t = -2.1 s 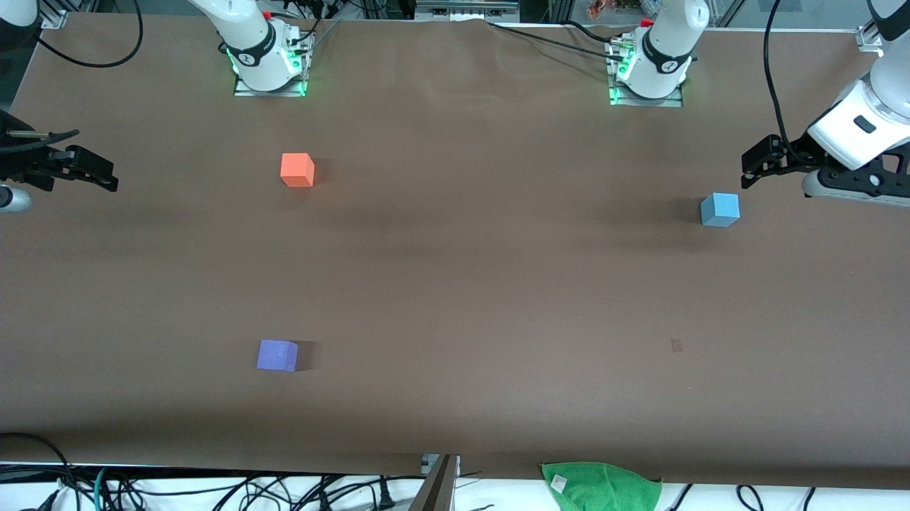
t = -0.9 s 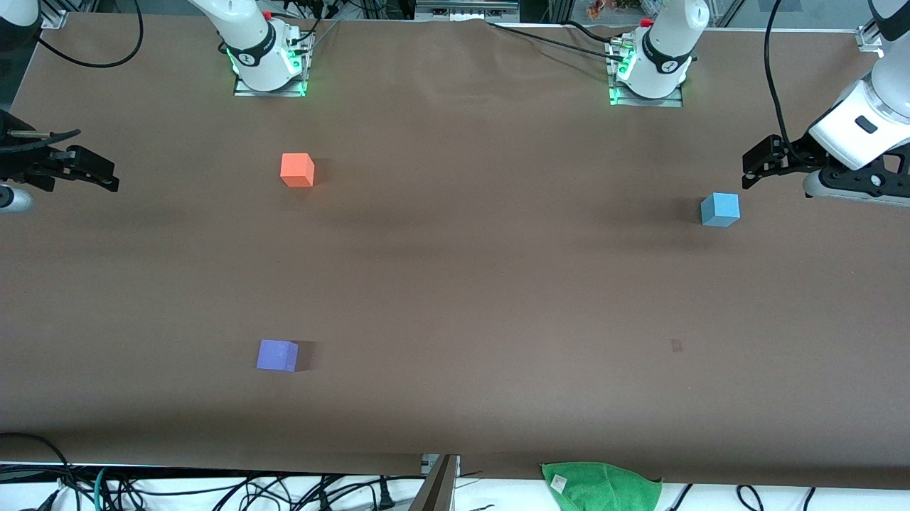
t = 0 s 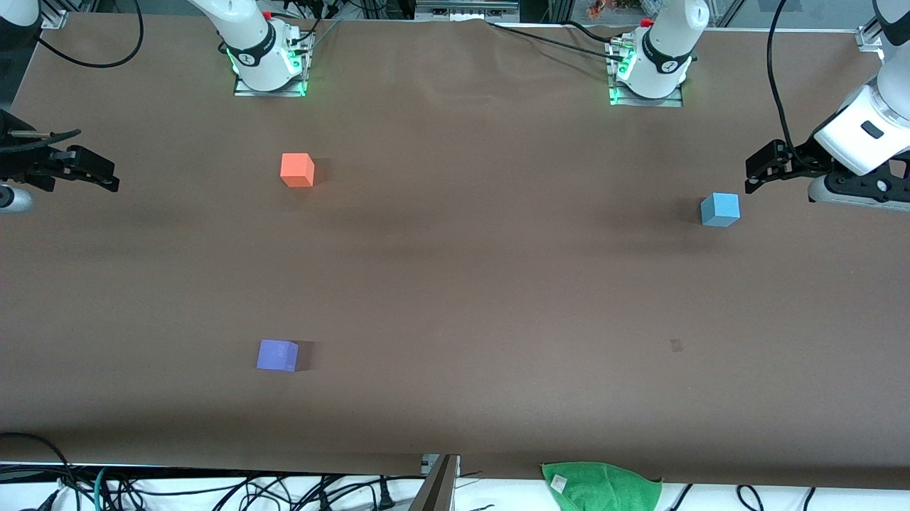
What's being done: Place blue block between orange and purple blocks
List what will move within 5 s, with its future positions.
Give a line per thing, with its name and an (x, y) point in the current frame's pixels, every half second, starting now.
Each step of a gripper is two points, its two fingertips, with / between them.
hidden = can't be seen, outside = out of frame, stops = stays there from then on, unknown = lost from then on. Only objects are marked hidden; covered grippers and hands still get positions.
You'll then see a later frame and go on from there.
robot's left gripper: (747, 189)/(805, 197) (751, 191)/(809, 198) (744, 200)/(800, 206) (780, 214)/(830, 214) (751, 225)/(797, 227) (712, 208)/(751, 210) (706, 210)/(743, 212) (702, 210)/(737, 212) (704, 213)/(725, 215) (707, 222)/(731, 225) (677, 228)/(705, 233)

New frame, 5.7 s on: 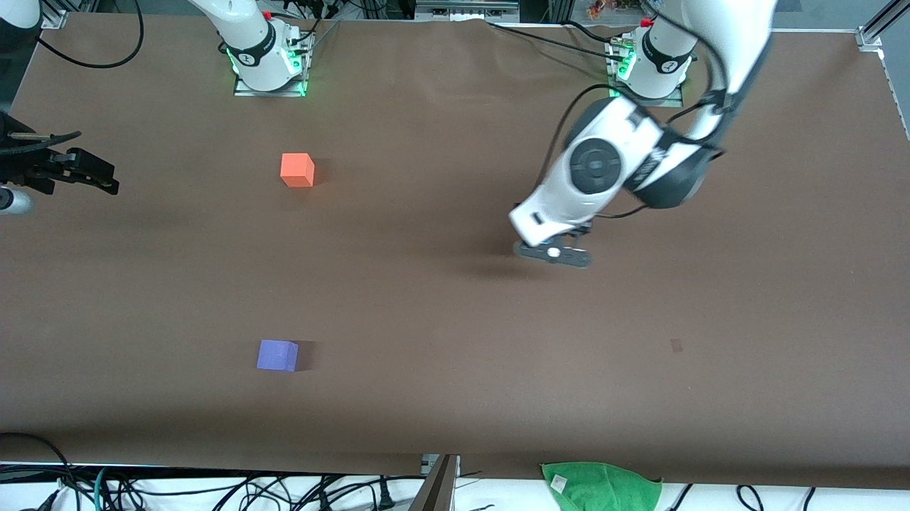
robot's left gripper: (524, 226)/(550, 231) (464, 237)/(488, 241) (448, 249)/(474, 251) (443, 254)/(481, 257) (493, 245)/(539, 244) (622, 236)/(673, 223) (731, 209)/(789, 211) (737, 188)/(793, 188) (735, 188)/(791, 187) stops
robot's right gripper: (55, 189)/(114, 189) (54, 189)/(113, 190) (55, 190)/(114, 191) (60, 194)/(118, 194) (78, 208)/(133, 207) (113, 225)/(164, 223) (178, 231)/(227, 232) (277, 229)/(324, 237) (369, 240)/(410, 253) (424, 244)/(460, 260) (434, 249)/(469, 263)

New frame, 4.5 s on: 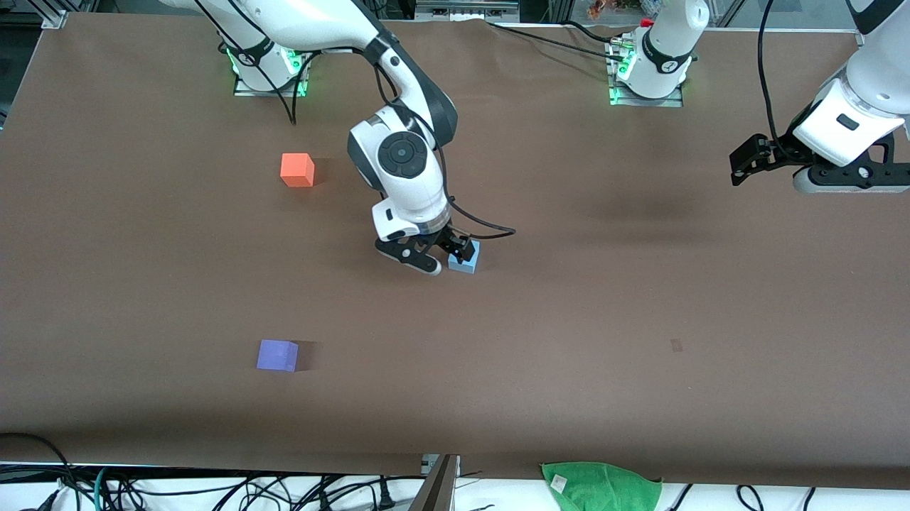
light blue block: (464, 254) (464, 254) (464, 254) (464, 254) (464, 257) (457, 266) (413, 274) (344, 286) (278, 276) (274, 267) (279, 261)
robot's right gripper: (423, 244)/(459, 260) (434, 249)/(469, 263) (446, 247)/(481, 260) (446, 248)/(480, 259) (453, 253)/(475, 260) (451, 260)/(473, 267) (400, 268)/(425, 273) (332, 276)/(358, 277) (258, 276)/(282, 276) (260, 269)/(283, 269) (271, 257)/(291, 258)

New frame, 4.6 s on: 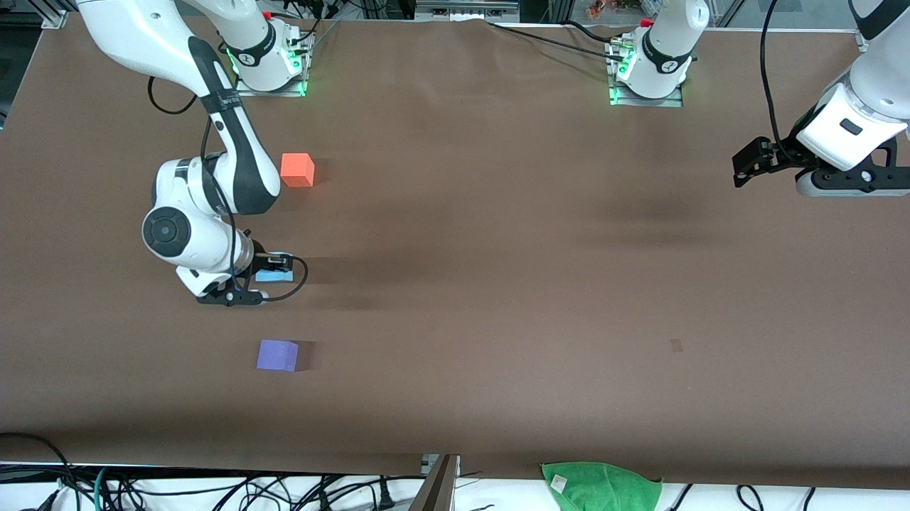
robot's right gripper: (262, 267)/(284, 267) (271, 257)/(292, 258) (270, 255)/(296, 256) (238, 260)/(276, 259) (175, 253)/(222, 248) (139, 243)/(191, 237) (111, 220)/(166, 215) (81, 203)/(142, 198) (88, 179)/(149, 172) (92, 166)/(151, 161) (92, 165)/(150, 162)

